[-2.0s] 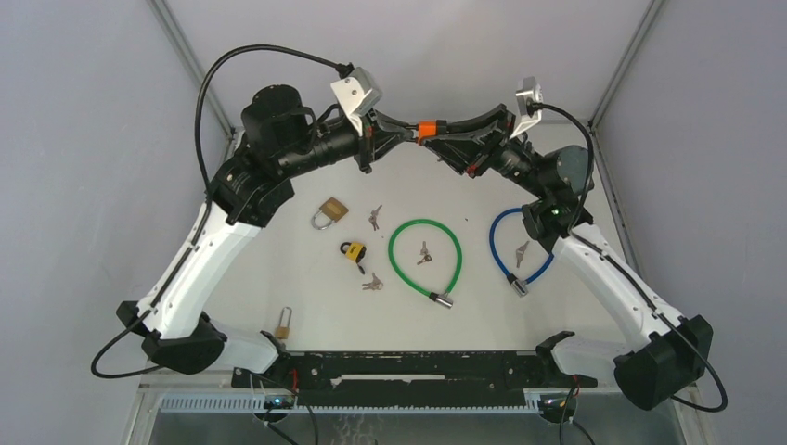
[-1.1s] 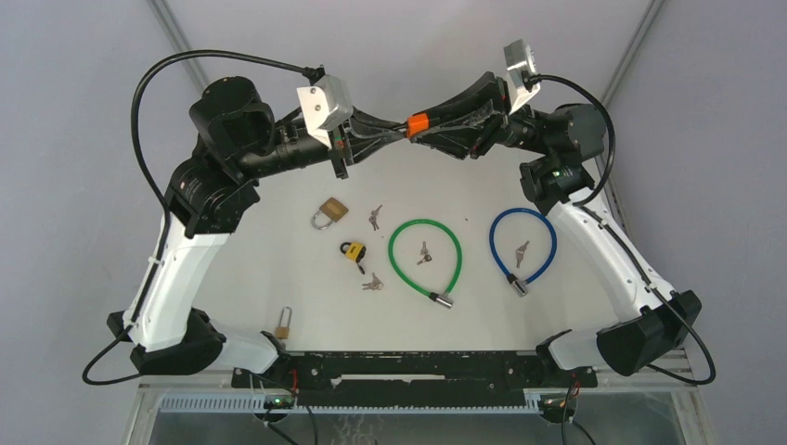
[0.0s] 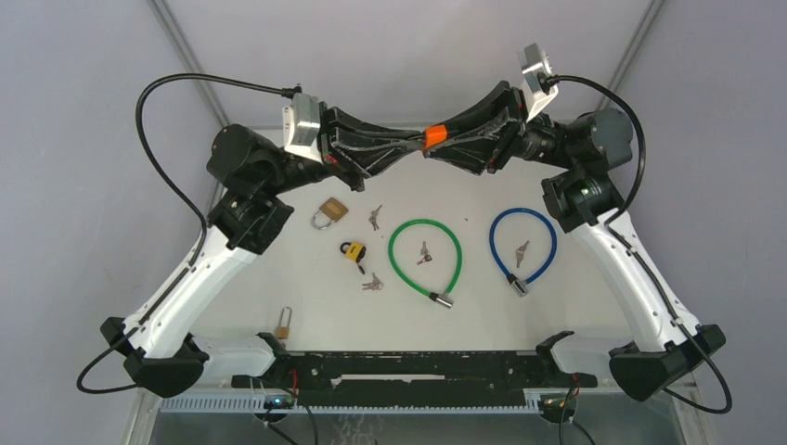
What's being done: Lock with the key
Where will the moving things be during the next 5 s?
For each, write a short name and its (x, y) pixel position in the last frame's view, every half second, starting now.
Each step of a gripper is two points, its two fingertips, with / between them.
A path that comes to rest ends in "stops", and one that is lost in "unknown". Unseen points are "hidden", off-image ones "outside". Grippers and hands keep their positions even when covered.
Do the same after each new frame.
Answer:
orange padlock: (433, 138) (439, 145) (444, 144) (448, 133) (448, 157) (471, 193) (468, 195) (453, 194) (442, 201) (439, 205) (435, 210)
black-headed keys: hidden hidden hidden hidden hidden (498, 199) (490, 195) (479, 188) (464, 196) (460, 202) (462, 206)
robot's left gripper: (432, 147)/(432, 147) (437, 153)/(437, 153) (444, 153)/(444, 153) (451, 142)/(451, 142) (446, 164)/(446, 164) (486, 219)/(486, 219) (453, 200)/(453, 200) (444, 199)/(444, 199) (434, 215)/(434, 215) (432, 216)/(432, 216) (425, 218)/(425, 218)
robot's right gripper: (424, 145)/(423, 132) (433, 153)/(435, 141) (433, 152)/(437, 140) (435, 137)/(439, 124) (434, 162)/(436, 148) (440, 160)/(440, 160) (459, 153)/(459, 153) (474, 170)/(482, 114) (443, 211)/(451, 173) (442, 219)/(449, 190) (466, 212)/(474, 183)

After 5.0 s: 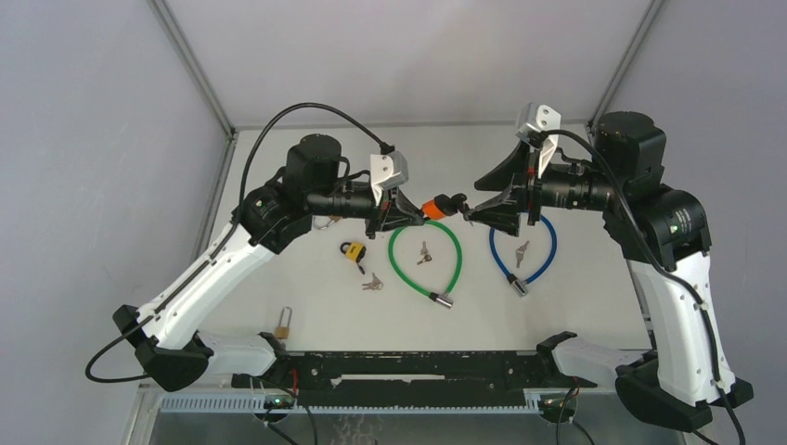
orange padlock: (434, 210) (430, 216) (431, 217) (433, 217) (431, 220) (413, 243) (395, 265) (378, 289) (364, 314) (355, 327) (351, 332)
black-headed keys: (462, 207) (460, 216) (460, 219) (462, 221) (464, 222) (464, 224) (465, 226) (461, 235) (454, 250) (448, 263) (447, 270)
robot's left gripper: (424, 219)/(424, 219) (420, 225)/(420, 225) (419, 225)/(419, 225) (420, 224)/(420, 224) (420, 221)/(420, 221) (404, 232)/(404, 232) (380, 263)/(380, 263) (351, 299)/(351, 299) (341, 318)/(341, 318) (342, 316)/(342, 316) (333, 328)/(333, 328)
robot's right gripper: (466, 212)/(474, 184) (449, 209)/(454, 190) (450, 209)/(451, 204) (458, 205)/(458, 205) (460, 205)/(460, 205) (475, 199)/(475, 199) (463, 211)/(463, 211) (461, 223)/(461, 223) (445, 238)/(445, 238) (448, 251)/(448, 251) (447, 260)/(447, 260)

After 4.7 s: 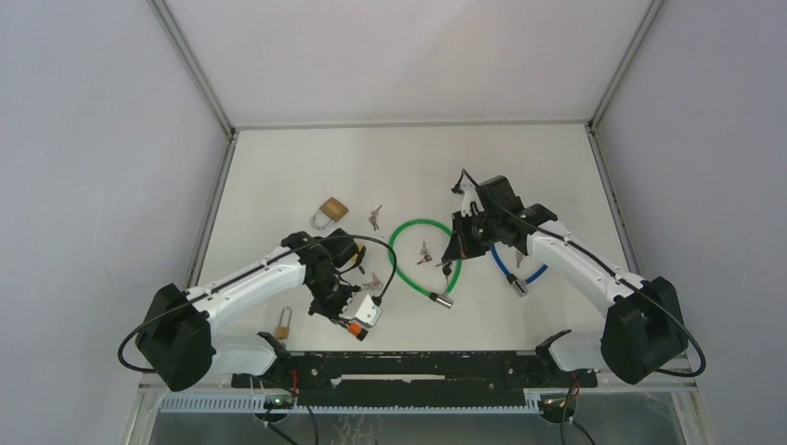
orange padlock: (353, 328) (349, 336) (355, 330) (361, 324) (367, 319) (379, 304) (391, 290) (401, 275) (410, 261) (418, 249) (419, 244)
black-headed keys: (446, 268) (448, 273) (455, 279) (462, 286) (469, 292) stops
robot's left gripper: (337, 322)/(337, 322) (333, 328)/(333, 328) (334, 327)/(334, 327) (334, 326)/(334, 326) (351, 315)/(351, 315) (378, 290)/(378, 290) (382, 287)/(382, 287) (383, 288)/(383, 288) (387, 272)/(387, 295) (388, 239)/(393, 260) (399, 239)/(401, 248)
robot's right gripper: (446, 258)/(446, 258) (449, 262)/(449, 262) (459, 274)/(459, 274) (450, 270)/(477, 267) (421, 298)/(436, 276) (412, 305)/(420, 277) (401, 292)/(405, 272) (399, 289)/(400, 281) (403, 281)/(403, 273) (424, 253)/(425, 244) (423, 250)/(423, 241)

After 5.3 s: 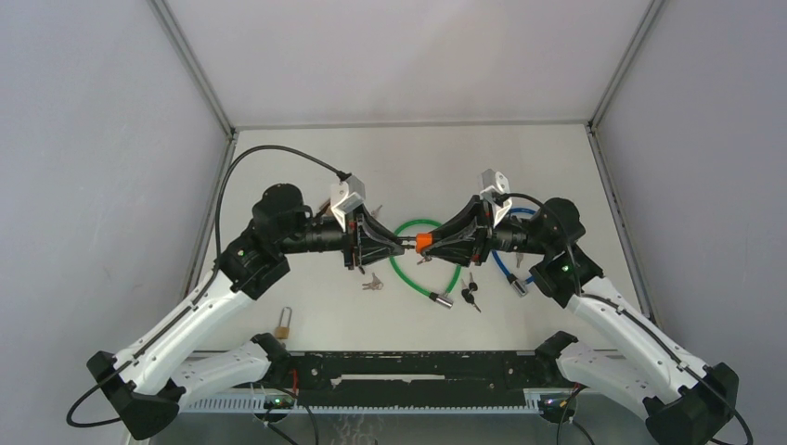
orange padlock: (419, 243) (421, 238) (422, 223) (422, 193) (428, 189) (439, 187) (452, 187) (466, 178) (472, 188) (436, 250) (391, 305)
robot's left gripper: (403, 243)/(404, 249) (408, 246)/(408, 246) (415, 226)/(415, 226) (418, 195)/(418, 195) (425, 191)/(425, 191) (442, 178)/(442, 178) (447, 195)/(447, 195) (466, 185)/(466, 185) (481, 187)/(481, 187) (416, 251)/(416, 251) (380, 307)/(380, 307)
robot's right gripper: (423, 248)/(423, 238) (422, 247)/(422, 237) (418, 231)/(418, 220) (415, 198)/(418, 188) (419, 197)/(424, 189) (436, 179)/(439, 170) (444, 195)/(446, 184) (452, 178)/(455, 168) (469, 176)/(473, 166) (454, 236)/(468, 210) (450, 239)/(466, 220)

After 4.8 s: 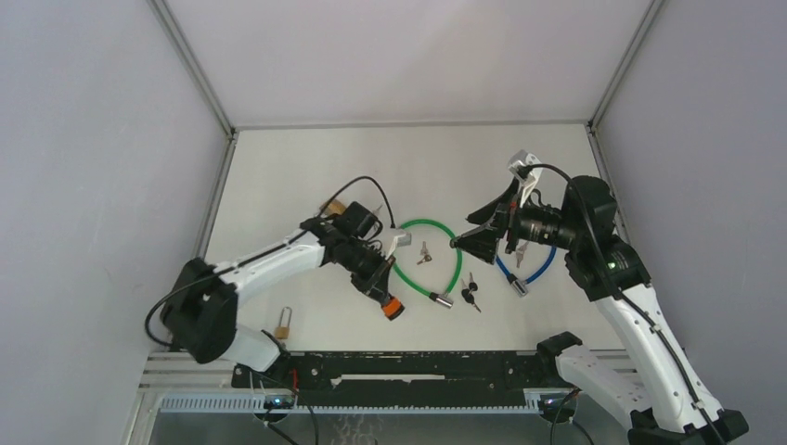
small long-shackle brass padlock: (283, 325) (283, 325) (283, 325) (283, 325) (283, 325) (283, 325) (283, 325) (284, 325) (282, 319) (283, 299) (292, 281)
robot's left gripper: (387, 302)/(387, 302) (386, 313)/(386, 313) (396, 308)/(396, 308) (396, 301)/(397, 314) (380, 254)/(389, 291) (271, 268)/(295, 293) (268, 304)/(289, 329) (278, 315)/(295, 335) (286, 312)/(292, 317) (288, 287)/(292, 291) (290, 256)/(310, 274)
robot's right gripper: (452, 240)/(467, 218) (452, 243)/(467, 223) (455, 246)/(471, 226) (459, 249)/(475, 226) (463, 249)/(482, 226) (463, 249)/(483, 229) (461, 253)/(482, 238) (462, 251)/(484, 235) (464, 250)/(487, 231) (473, 255)/(497, 232) (474, 255)/(498, 231)

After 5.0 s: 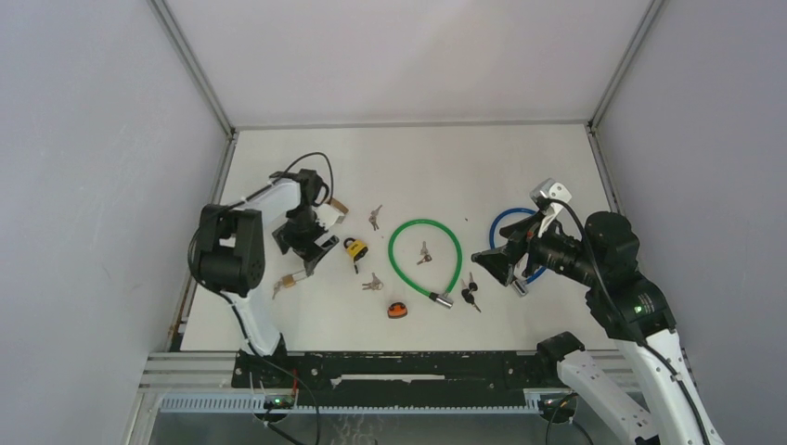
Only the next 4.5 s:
small long-shackle brass padlock: (293, 279) (294, 279) hidden (294, 273) (295, 272) (299, 267) (318, 237) (350, 226) (360, 215) (365, 214)
robot's left gripper: (287, 255)/(309, 273) (279, 267)/(292, 292) (282, 268)/(289, 297) (285, 266)/(292, 290) (285, 269)/(289, 282) (289, 275)/(290, 277) (310, 246)/(313, 250) (346, 232)/(349, 238) (362, 222)/(365, 228) (364, 220)/(368, 227)
robot's right gripper: (474, 254)/(498, 231) (470, 254)/(493, 232) (467, 250)/(490, 230) (463, 244)/(485, 224) (463, 241)/(485, 220) (464, 239)/(487, 219) (447, 221)/(468, 218) (379, 228)/(391, 207) (362, 226)/(368, 203) (363, 213)/(366, 205)

